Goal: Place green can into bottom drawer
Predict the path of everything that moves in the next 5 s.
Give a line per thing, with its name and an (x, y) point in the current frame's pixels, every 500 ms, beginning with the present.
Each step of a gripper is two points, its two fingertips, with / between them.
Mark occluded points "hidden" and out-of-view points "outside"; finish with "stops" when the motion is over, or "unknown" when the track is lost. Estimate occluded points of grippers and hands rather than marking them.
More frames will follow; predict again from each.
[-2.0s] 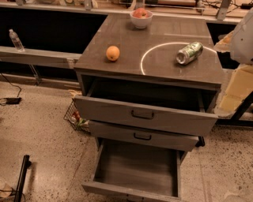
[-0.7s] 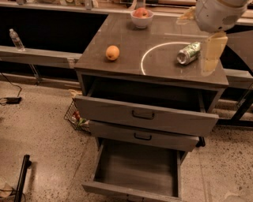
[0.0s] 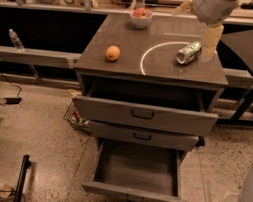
green can: (190, 53) (190, 53) (190, 53) (190, 53) (190, 53) (190, 53) (190, 53) (190, 50) (192, 40) (197, 45) (203, 51)
robot gripper: (172, 14)/(205, 60) (184, 16)/(216, 63) (191, 16)/(227, 62) (186, 24)/(227, 63) (181, 32)/(222, 65) (176, 34)/(215, 63) (171, 39)/(208, 65) (173, 44)/(203, 61) (183, 36)/(201, 45) (190, 39)/(204, 53) (197, 41)/(208, 62)

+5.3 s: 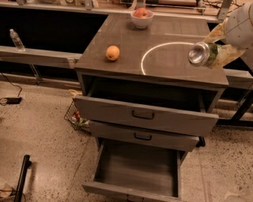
green can: (206, 54) (207, 60) (208, 81) (210, 110) (211, 140) (203, 138) (180, 152) (154, 166) (143, 161) (138, 146) (139, 147)
robot gripper: (202, 43)/(210, 67) (203, 47)/(212, 74) (205, 68)/(214, 96) (207, 97)/(217, 127) (210, 127)/(219, 157) (203, 125)/(211, 156) (179, 140)/(183, 169) (154, 155)/(157, 182) (145, 150)/(147, 174) (141, 137)/(140, 159) (142, 138)/(141, 159)

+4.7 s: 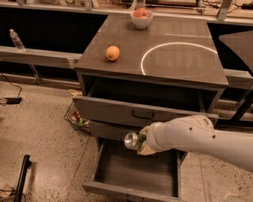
green can: (136, 141) (140, 150) (144, 158) (147, 165) (148, 169) (148, 172) (147, 174) (145, 174) (144, 172) (142, 171) (141, 171)
robot gripper: (139, 133)/(138, 153) (143, 141)/(142, 162) (147, 150)/(146, 170) (149, 157)/(149, 176) (149, 161)/(150, 179) (150, 165)/(151, 182) (149, 166)/(150, 183) (147, 166)/(147, 183) (145, 165)/(145, 180) (146, 163)/(144, 178) (152, 159)/(147, 178)

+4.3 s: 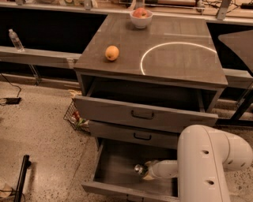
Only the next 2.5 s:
robot gripper: (144, 164)/(144, 178) (150, 160)/(146, 178) (156, 156)/(148, 178) (162, 154)/(153, 176) (168, 158)/(163, 172) (175, 161)/(174, 168)

